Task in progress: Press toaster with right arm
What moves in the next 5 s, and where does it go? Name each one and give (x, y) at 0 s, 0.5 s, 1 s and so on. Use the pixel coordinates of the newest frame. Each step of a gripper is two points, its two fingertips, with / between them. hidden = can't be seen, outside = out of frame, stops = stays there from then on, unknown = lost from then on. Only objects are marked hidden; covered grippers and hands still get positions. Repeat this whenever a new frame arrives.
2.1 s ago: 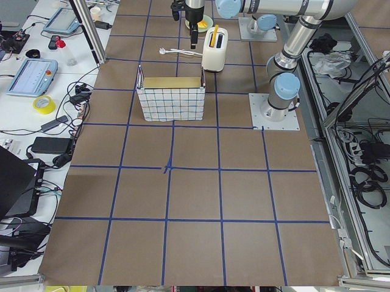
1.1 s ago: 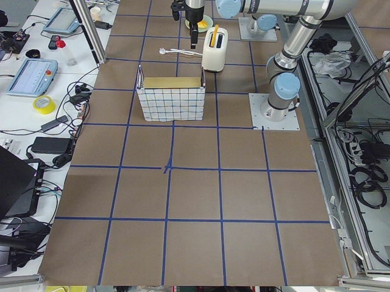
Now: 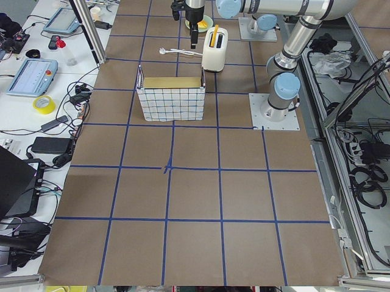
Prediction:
right gripper: outside outside outside (214, 11)/(215, 10) (214, 14)/(216, 14) (215, 19)/(217, 19) (216, 24)/(218, 24) (216, 28)/(218, 27) (215, 30)/(217, 30) stops

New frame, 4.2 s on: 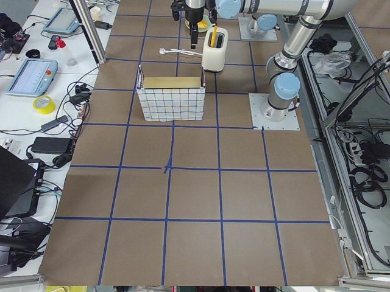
right gripper: (214, 32)/(216, 31) (214, 31)/(216, 31) (213, 31)/(215, 31) (213, 31)/(215, 30) (209, 22)/(211, 22) (207, 17)/(208, 16) outside outside outside outside outside

